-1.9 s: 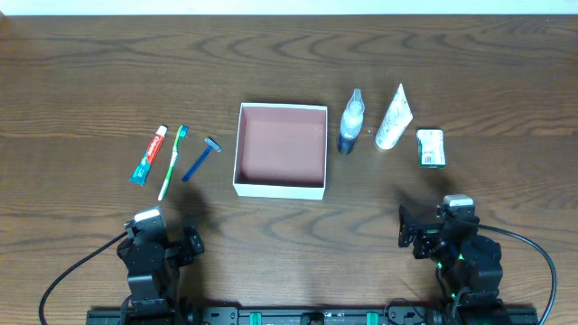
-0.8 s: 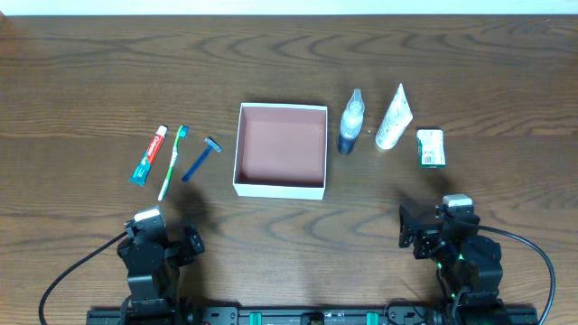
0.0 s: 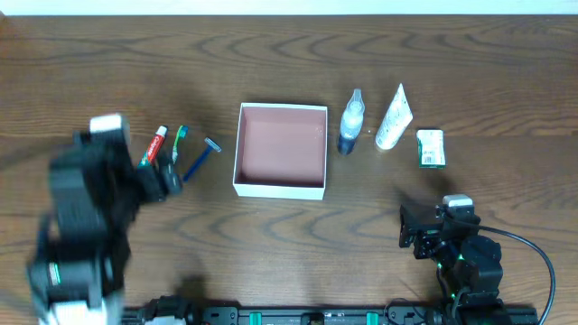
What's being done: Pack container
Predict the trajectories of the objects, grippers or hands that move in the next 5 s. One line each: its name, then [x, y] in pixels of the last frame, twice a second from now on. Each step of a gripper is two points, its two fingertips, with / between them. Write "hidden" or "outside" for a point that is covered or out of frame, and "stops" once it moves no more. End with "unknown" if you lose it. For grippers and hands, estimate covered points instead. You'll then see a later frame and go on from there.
red and teal toothpaste tube: [149, 156] [149, 156] [149, 156] [149, 156] [148, 156] [153, 141] [158, 121] [223, 121] [242, 140] [256, 151] [261, 152]
robot's left gripper: [108, 157]/[166, 148] [113, 131]/[161, 130] [121, 154]/[156, 154] [128, 144]/[158, 149] [136, 145]/[153, 148] [143, 146]/[147, 147] [140, 117]/[141, 118] [242, 107]/[243, 107] [264, 143]/[264, 143] [254, 140]/[260, 141] [248, 138]/[264, 141]

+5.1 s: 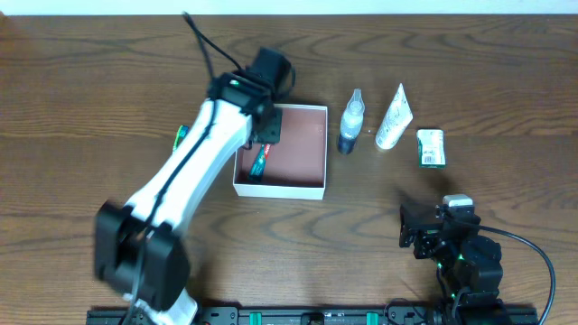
green and white toothbrush: [172, 162] [172, 162] [172, 162] [172, 162] [172, 162] hidden [172, 162] [172, 162] [186, 154] [219, 133] [246, 120]
robot's left gripper: [247, 124]/[267, 126] [268, 122]/[279, 123] [279, 146]/[284, 147] [274, 142]/[277, 143] [265, 149]/[268, 149] [230, 112]/[250, 114] [164, 138]/[185, 137] [158, 157]/[176, 157] [172, 159]/[173, 159] [176, 131]/[177, 131] [254, 120]/[255, 120]

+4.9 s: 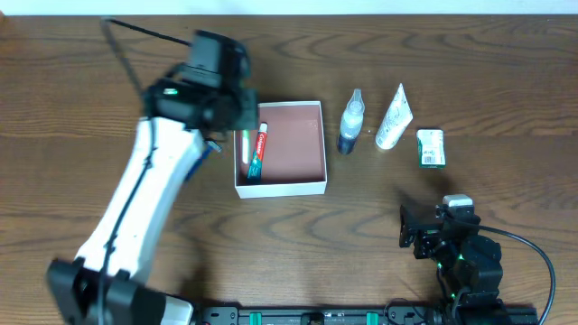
green and white toothbrush: [246, 116] [248, 138] [250, 152] stops
blue disposable razor: [201, 159] hidden hidden [201, 159] [201, 159] [200, 160] [217, 117] [243, 139] [252, 149] stops
robot's left gripper: [248, 110]/[249, 110] [253, 140]/[256, 140] [237, 121]/[259, 121] [178, 131]/[200, 134] [190, 152]/[207, 157] [200, 159]/[201, 159] [215, 115]/[216, 115] [254, 135]/[255, 135] [240, 128]/[261, 127] [129, 125]/[168, 114] [85, 144]/[136, 121]
robot's right gripper: [403, 208]/[447, 205] [403, 208]/[447, 205] [403, 208]/[447, 205] [403, 208]/[447, 205] [403, 208]/[447, 205] [403, 208]/[447, 205] [403, 208]/[447, 205] [403, 208]/[447, 205] [403, 208]/[447, 205] [403, 208]/[447, 205] [394, 201]/[433, 198]

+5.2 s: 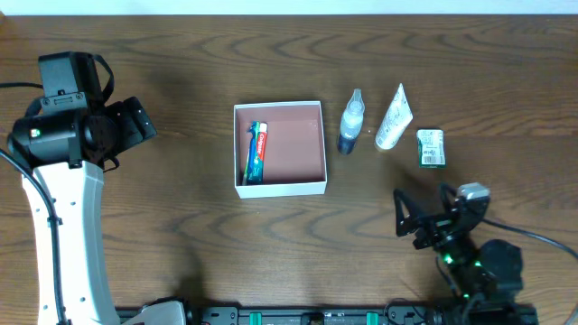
green and white soap packet: [431, 148] [431, 148] [431, 148] [432, 148] [440, 145] [445, 114] [346, 108] [262, 124] [268, 153] [285, 162] [285, 162]
robot's right gripper: [397, 191]/[436, 185] [422, 137]/[473, 140] [434, 141]/[476, 152] [418, 149]/[452, 155] [429, 152]/[447, 155] [434, 112]/[457, 113] [309, 104]/[327, 101] [245, 131]/[261, 130] [235, 141]/[266, 138] [358, 87]/[395, 88] [380, 103]/[414, 105]

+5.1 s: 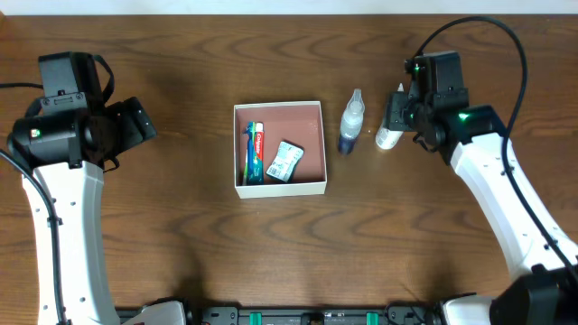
white cosmetic tube: [394, 119] [368, 122] [335, 120] [302, 112] [305, 116] stops
robot's right gripper: [389, 105]/[412, 107] [420, 101]/[420, 101] [338, 106]/[338, 106] [314, 108]/[314, 108] [300, 106]/[327, 98] [365, 71]/[401, 67] [348, 102]/[379, 103] [344, 119]/[371, 120] [344, 117]/[369, 119] [347, 120]/[364, 121] [361, 118]/[380, 119]

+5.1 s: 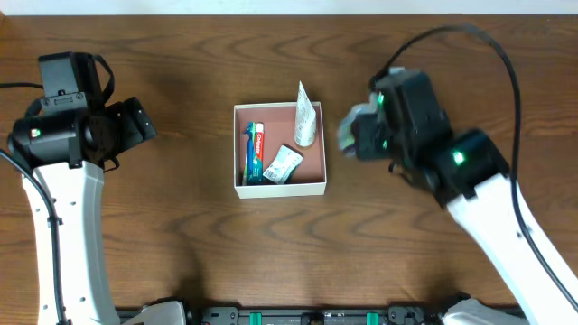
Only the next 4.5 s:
clear bottle with blue liquid: [356, 127] [308, 151] [307, 156] [311, 157] stops
robot's right gripper: [353, 127]/[373, 126] [294, 151]/[313, 147] [301, 154]/[320, 151] [293, 138]/[341, 127] [373, 126]/[436, 116] [462, 140]/[536, 146] [443, 162]/[493, 176] [430, 195]/[474, 206] stops

